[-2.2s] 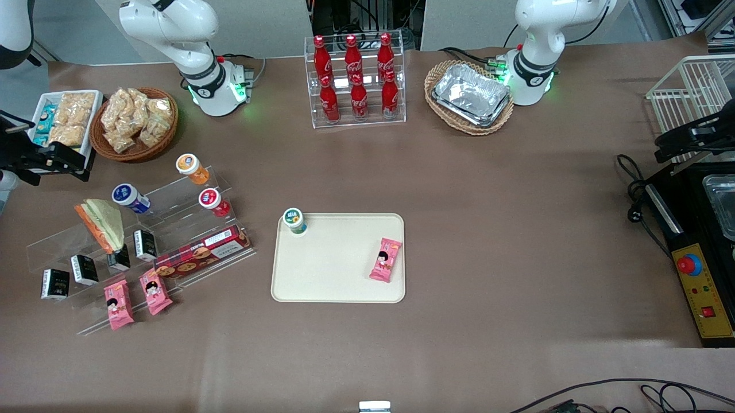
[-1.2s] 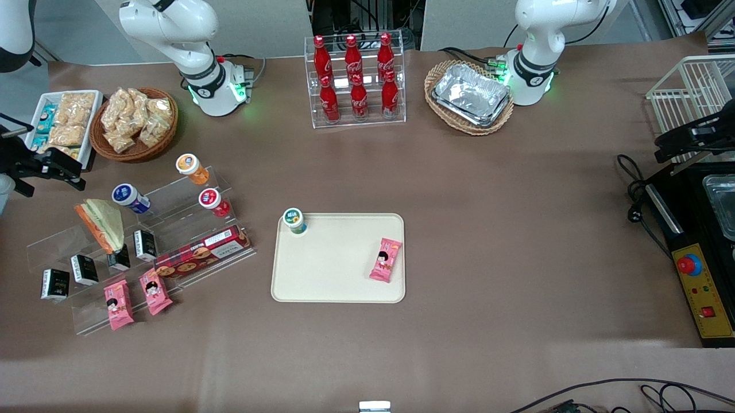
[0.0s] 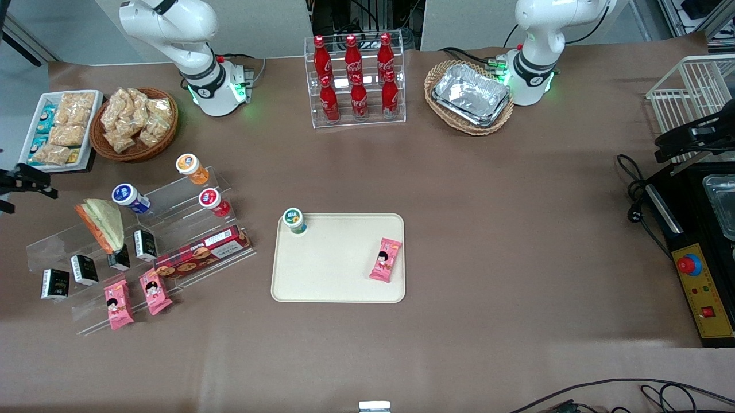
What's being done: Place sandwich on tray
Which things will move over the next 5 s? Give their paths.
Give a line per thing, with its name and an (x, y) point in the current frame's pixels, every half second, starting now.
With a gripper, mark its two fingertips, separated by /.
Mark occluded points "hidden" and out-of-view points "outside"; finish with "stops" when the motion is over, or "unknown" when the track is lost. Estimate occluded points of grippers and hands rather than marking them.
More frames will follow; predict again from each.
wrapped triangular sandwich: (102, 224) (102, 224) (102, 224) (102, 224) (102, 224) (102, 224) (94, 224) (72, 212) (103, 199) (169, 186) (235, 184)
gripper: (17, 209)/(56, 196) (55, 215)/(89, 204) (65, 215)/(99, 204) (72, 220)/(105, 209) (76, 220)/(107, 209) (85, 219)/(105, 212) (87, 217)/(96, 214) (57, 202)/(67, 200) (97, 186)/(104, 187) (166, 174)/(172, 177) (244, 161)/(248, 167)

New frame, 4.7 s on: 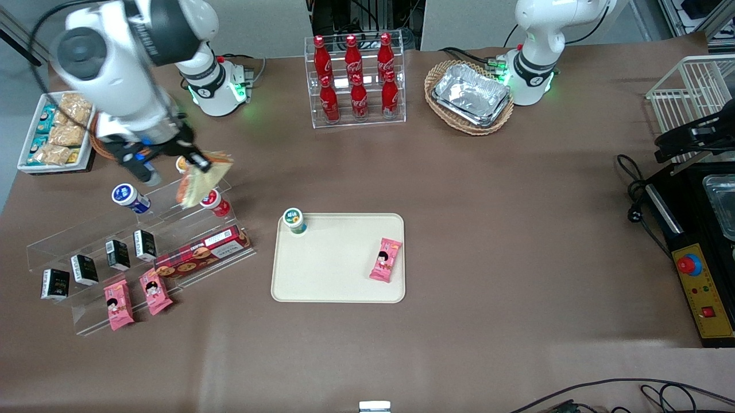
wrapped triangular sandwich: (202, 179) (264, 188) (296, 218) (317, 248) (328, 266) (331, 273) (329, 277) stops
gripper: (204, 165)/(209, 169) (266, 176)/(269, 182) (296, 212)/(297, 219) (327, 245)/(327, 252) (330, 265)/(329, 271) (338, 268)/(337, 274) (335, 275)/(334, 281) (335, 269)/(335, 288) (335, 243)/(339, 274) (297, 225)/(312, 255) (230, 231)/(259, 255)

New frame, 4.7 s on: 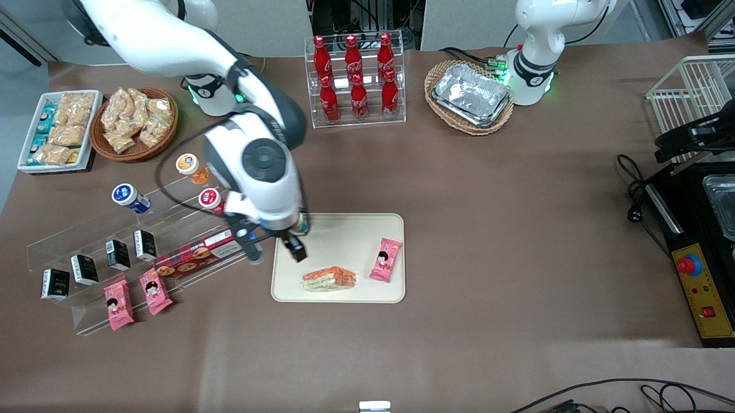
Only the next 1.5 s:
gripper: (276, 227)/(296, 256) (211, 233)/(245, 253) (171, 236)/(211, 244) (89, 230)/(133, 229)

